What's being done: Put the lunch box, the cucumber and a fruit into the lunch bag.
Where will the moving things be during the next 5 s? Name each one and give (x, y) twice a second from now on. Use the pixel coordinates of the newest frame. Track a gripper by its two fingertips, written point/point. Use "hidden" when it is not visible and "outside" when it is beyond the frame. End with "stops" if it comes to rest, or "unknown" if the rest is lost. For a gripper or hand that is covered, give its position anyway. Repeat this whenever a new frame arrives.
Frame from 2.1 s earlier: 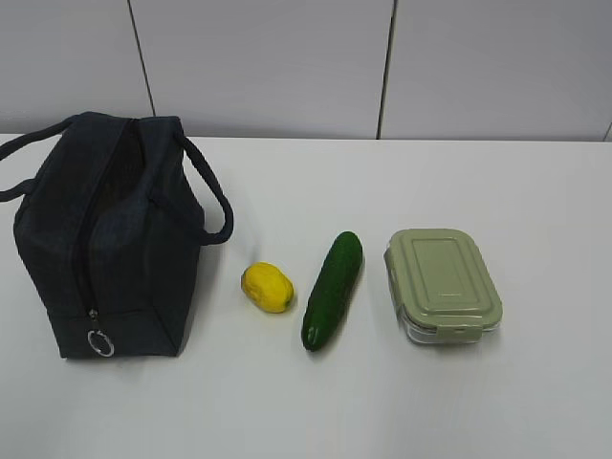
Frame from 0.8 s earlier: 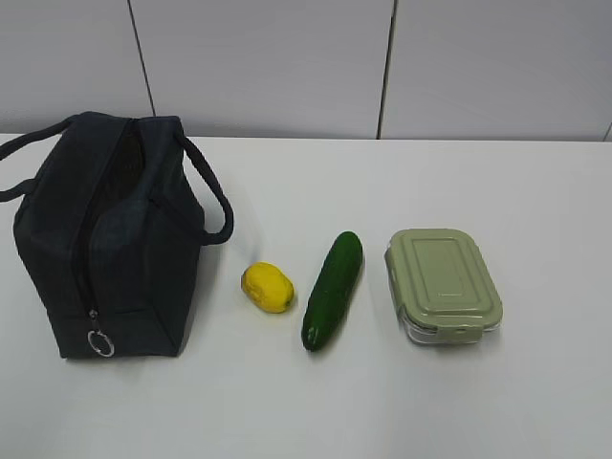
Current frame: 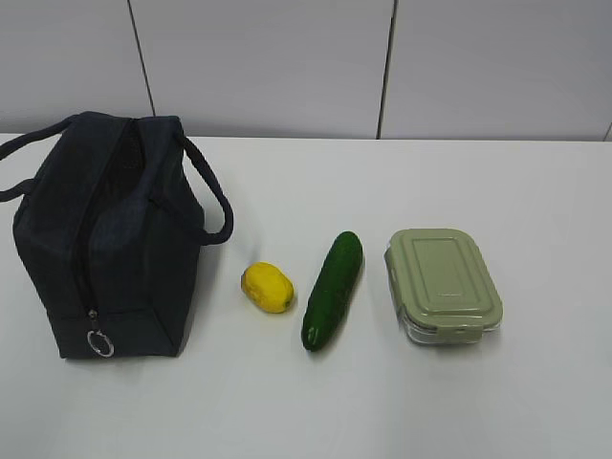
robot's right gripper: outside outside (546, 218)/(591, 231) (467, 190)/(500, 209) (534, 194)/(558, 217) (527, 248)/(552, 269) (522, 241)/(553, 267) (506, 240)/(535, 267) (495, 254)/(521, 278) (470, 259)/(493, 277) (461, 271)/(483, 290)

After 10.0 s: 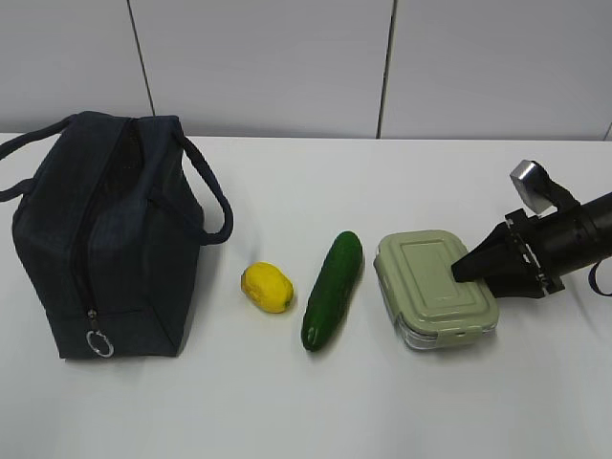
green-lidded lunch box: (436, 289) (436, 289) (436, 289) (436, 287) (437, 284) (442, 279) (442, 279) (442, 277) (441, 275) (437, 261) (432, 244)
robot's right gripper: (459, 278)/(473, 292) (459, 278)/(473, 292) (460, 278)/(473, 292) (459, 276)/(472, 292) (460, 271)/(474, 287) (464, 265)/(479, 281) (464, 266)/(478, 281) (463, 264)/(478, 279) (463, 262)/(477, 278) (465, 254)/(479, 270) (448, 242)/(463, 257)

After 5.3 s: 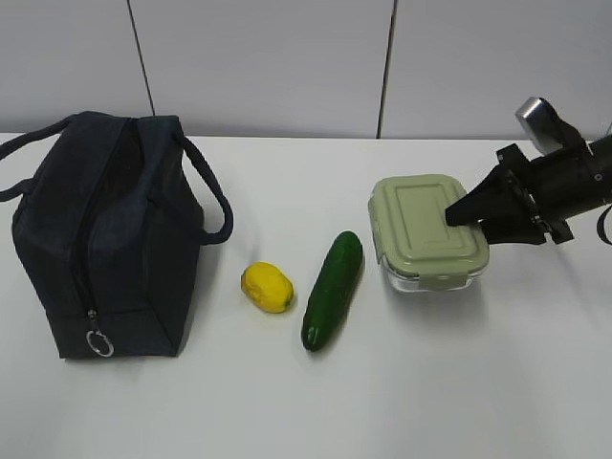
dark blue lunch bag: (113, 236) (113, 236) (113, 236) (113, 236) (113, 236) (113, 236) (126, 238) (139, 233) (156, 213) (157, 186) (147, 171)
green-lidded lunch box: (428, 232) (428, 176) (380, 143) (353, 127) (347, 105) (313, 81) (279, 77) (249, 66) (239, 85) (242, 122) (244, 145)
robot's left gripper: outside outside outside outside/(9, 173) (17, 163)/(59, 160) (33, 180)/(72, 179) (79, 188)/(81, 188) (108, 171)/(109, 171) (131, 150)/(132, 150) (147, 112)/(148, 111) (163, 92)/(164, 92)
robot's right gripper: (450, 218)/(465, 235) (454, 166)/(468, 184) (405, 129)/(418, 152) (381, 113)/(393, 140) (377, 91)/(387, 121) (355, 66)/(365, 97) (312, 66)/(323, 98) (281, 49)/(294, 84) (278, 76)/(291, 108) (278, 114)/(290, 142) (279, 137)/(291, 164)

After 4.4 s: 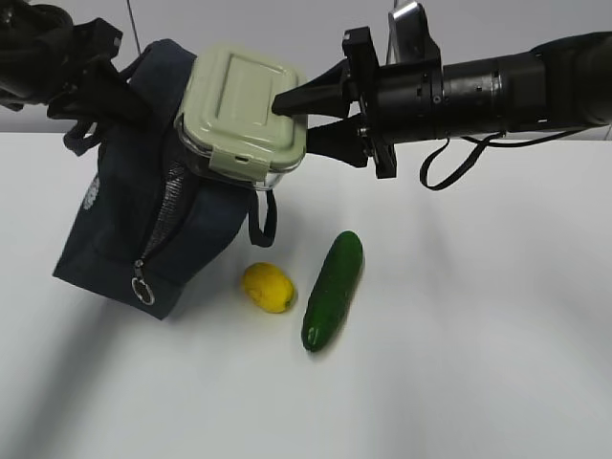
dark blue lunch bag: (161, 189) (143, 170) (175, 177) (190, 183) (186, 188) (189, 202) (194, 208) (197, 211) (198, 212) (196, 213) (192, 213)
green-lidded lunch box: (242, 118) (245, 145) (239, 148) (230, 153) (215, 163) (211, 185) (212, 191) (214, 195) (214, 198) (212, 223) (207, 232)
green cucumber: (333, 290) (333, 290) (333, 290) (333, 290) (333, 290) (333, 290) (333, 290) (333, 290) (333, 290) (343, 293) (354, 295)
yellow lemon: (267, 287) (267, 287) (267, 287) (267, 287) (267, 287) (257, 299) (254, 302) (254, 302) (254, 302) (285, 328) (326, 361)
robot's left gripper: (146, 119)/(148, 118) (160, 93)/(161, 92) (184, 98)/(185, 97) (207, 99)/(208, 98) (207, 109)/(208, 108) (208, 125)/(209, 124) stops
robot's right gripper: (278, 107)/(290, 137) (279, 139)/(291, 166) (254, 138)/(267, 164) (254, 144)/(271, 166) (231, 156)/(248, 176) (230, 186)/(247, 205) (230, 182)/(246, 201) (233, 188)/(250, 206) (232, 188)/(250, 208) (231, 191)/(250, 212) (227, 186)/(247, 210)

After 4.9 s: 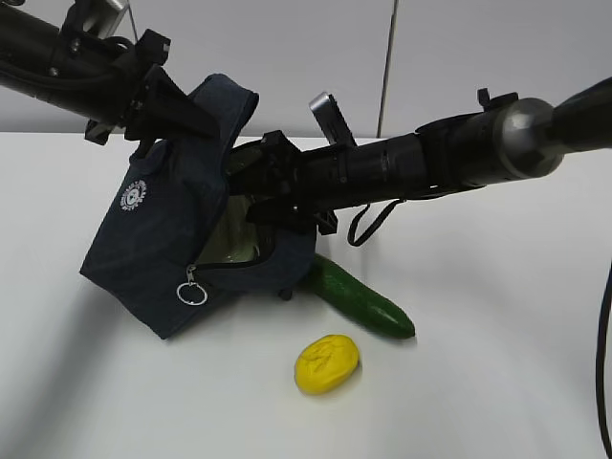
dark blue lunch bag: (194, 213) (186, 213) (169, 213) (160, 217) (145, 219) (125, 219) stops
green-lidded lunch box: (209, 232) (199, 231) (182, 236) (167, 241) (156, 244) hidden hidden hidden hidden hidden hidden
green cucumber: (353, 296) (357, 295) (361, 300) (362, 300) (363, 299) (363, 298) (363, 298) (363, 298) (363, 300) (363, 297) (342, 263)
yellow lemon: (326, 363) (327, 351) stops
robot's left gripper: (211, 130)/(212, 129) (190, 128)/(191, 127) (151, 142)/(152, 141) (130, 165)/(131, 164) (91, 175)/(93, 174) (62, 175)/(63, 174) stops
robot's right gripper: (226, 189)/(246, 213) (246, 184)/(264, 207) (264, 183)/(289, 197) (339, 205)/(369, 198) (337, 210)/(367, 202) (347, 237)/(377, 225) (335, 275)/(371, 251) (339, 300)/(374, 276) (342, 321)/(376, 296) (351, 316)/(373, 299) (336, 270)/(359, 256)

